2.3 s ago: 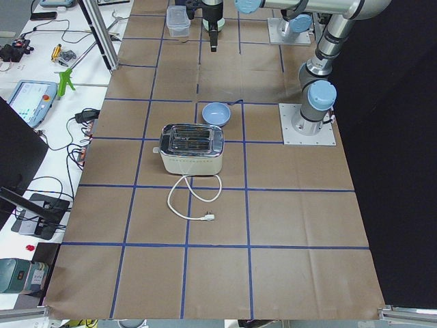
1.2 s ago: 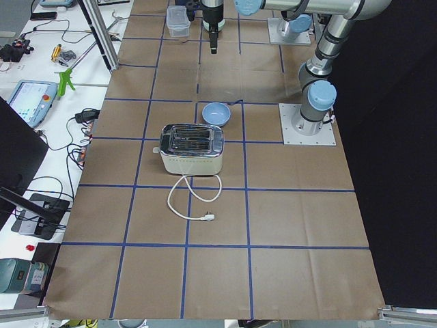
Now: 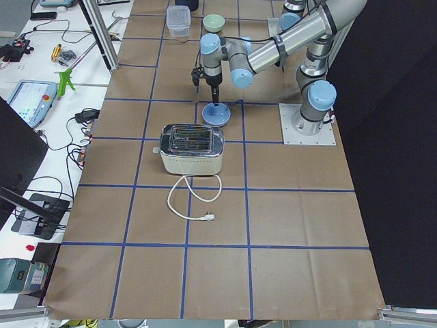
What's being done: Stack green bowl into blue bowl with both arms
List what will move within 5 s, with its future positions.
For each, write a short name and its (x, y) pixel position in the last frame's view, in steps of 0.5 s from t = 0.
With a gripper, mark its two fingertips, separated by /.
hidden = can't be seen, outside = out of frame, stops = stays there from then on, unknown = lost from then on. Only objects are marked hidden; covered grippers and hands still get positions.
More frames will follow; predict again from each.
blue bowl: (216, 114) (218, 114) (217, 110) (208, 92) (199, 75) (195, 64) (197, 64) stops
right gripper: (216, 107)/(216, 101) (218, 106)/(217, 103) (217, 102)/(217, 100) (210, 84)/(210, 82) (202, 67)/(202, 65) (198, 55)/(198, 53) (199, 54)/(199, 51) (200, 53)/(200, 49) (201, 49)/(202, 45) (204, 47)/(204, 43) (208, 49)/(208, 45)

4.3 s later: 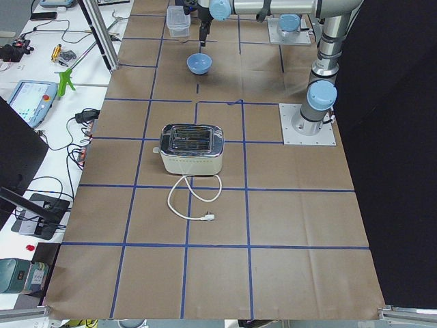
green bowl: hidden hidden (188, 36) (189, 44) (190, 54) (193, 57) (196, 59) (199, 60) stops
left gripper: outside outside (192, 30)/(192, 28) (193, 38)/(193, 36) (194, 46)/(194, 44) (197, 49)/(197, 47) (200, 51)/(200, 49) (203, 52)/(203, 50) (197, 48)/(198, 45) outside outside

